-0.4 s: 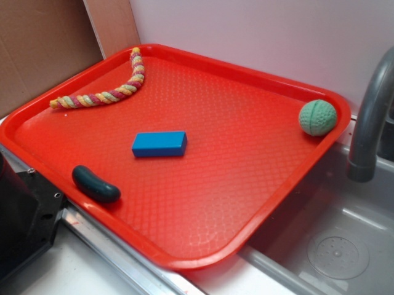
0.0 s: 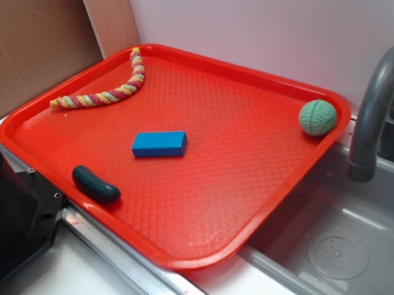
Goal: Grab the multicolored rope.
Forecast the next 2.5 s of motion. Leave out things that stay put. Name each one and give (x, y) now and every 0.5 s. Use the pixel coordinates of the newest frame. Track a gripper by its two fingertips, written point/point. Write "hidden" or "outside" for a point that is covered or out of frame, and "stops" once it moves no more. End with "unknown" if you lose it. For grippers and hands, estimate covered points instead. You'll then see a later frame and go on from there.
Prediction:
robot's right gripper: outside (30, 35)/(62, 46) (77, 70)/(101, 86) (102, 94)/(122, 110) (119, 95)/(132, 105) (122, 98)/(131, 104)

